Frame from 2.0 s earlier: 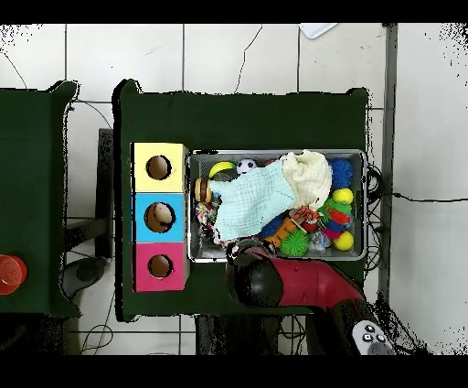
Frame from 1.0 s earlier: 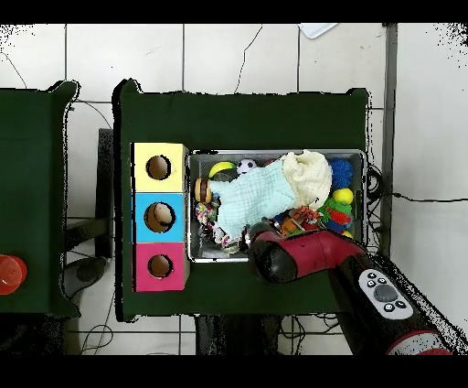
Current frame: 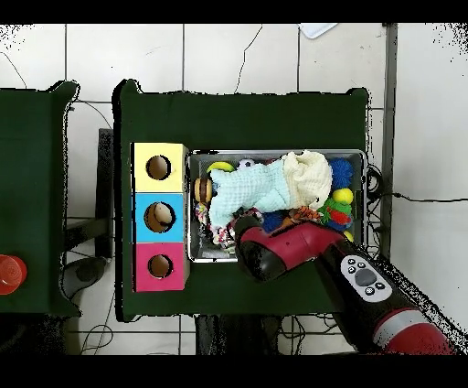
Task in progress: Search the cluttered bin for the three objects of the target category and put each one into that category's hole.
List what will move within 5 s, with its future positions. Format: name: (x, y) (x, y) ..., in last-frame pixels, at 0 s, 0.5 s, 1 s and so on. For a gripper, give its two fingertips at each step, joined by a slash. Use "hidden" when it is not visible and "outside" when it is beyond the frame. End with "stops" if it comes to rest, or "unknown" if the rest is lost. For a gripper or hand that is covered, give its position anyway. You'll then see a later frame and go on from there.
light blue cloth: (249, 191) (252, 193) (258, 190) (257, 189) (258, 192) (258, 195) stops
gripper: (239, 208)/(239, 208) (269, 209)/(269, 209) (293, 201)/(301, 194) (286, 196)/(296, 186) (241, 219)/(251, 209) (208, 257)/(218, 246) (213, 263)/(223, 254) (214, 263)/(224, 254) (213, 259)/(223, 250) (218, 261)/(229, 252) (231, 250)/(243, 243)

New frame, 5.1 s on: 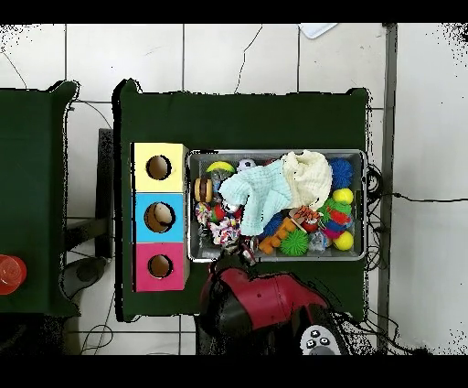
red plastic cup: (7, 275) (7, 275) (7, 275) (7, 275) (7, 275) (7, 273) (5, 267) (1, 266) (1, 266) (3, 268) (9, 260)
gripper: (230, 249)/(242, 241) (219, 245)/(231, 238) (207, 248)/(217, 240) (217, 246)/(217, 246) (220, 245)/(220, 245) (232, 260)/(232, 260) (224, 246)/(230, 243) (215, 229)/(228, 222) (213, 232)/(224, 225) (219, 246)/(227, 240) (228, 240)/(228, 240)

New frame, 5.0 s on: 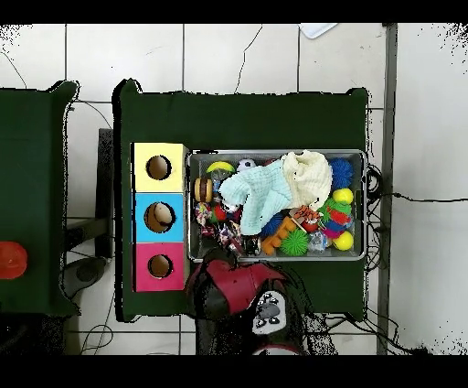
multicolored knotted rope toy: (228, 239) (215, 252) (195, 237) (168, 211) (170, 196) (175, 188) (169, 180) (160, 167) (166, 166) (165, 185) (160, 197)
red plastic cup: (9, 260) (4, 224) (3, 217) (7, 224) stops
gripper: (228, 240)/(228, 240) (224, 276)/(224, 276) (189, 245)/(189, 245) (160, 214)/(160, 214) (167, 196)/(167, 196) (172, 190)/(172, 190) (166, 180)/(166, 180) (154, 166)/(154, 166) (158, 167)/(173, 166) (155, 185)/(170, 183) (157, 211)/(157, 211)

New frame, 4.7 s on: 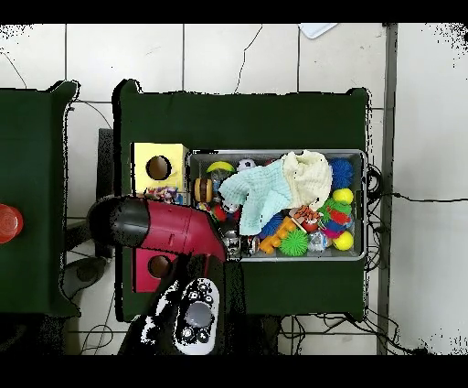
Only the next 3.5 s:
multicolored knotted rope toy: (162, 198) (159, 197) (151, 190) (141, 182) (136, 175) (167, 178) (171, 162) (167, 150)
gripper: (153, 209)/(165, 208) (159, 203)/(159, 203) (157, 191)/(157, 191) (141, 184)/(141, 184) (136, 175)/(136, 175) (168, 184)/(168, 184) (176, 157)/(176, 157) (162, 158)/(162, 158)

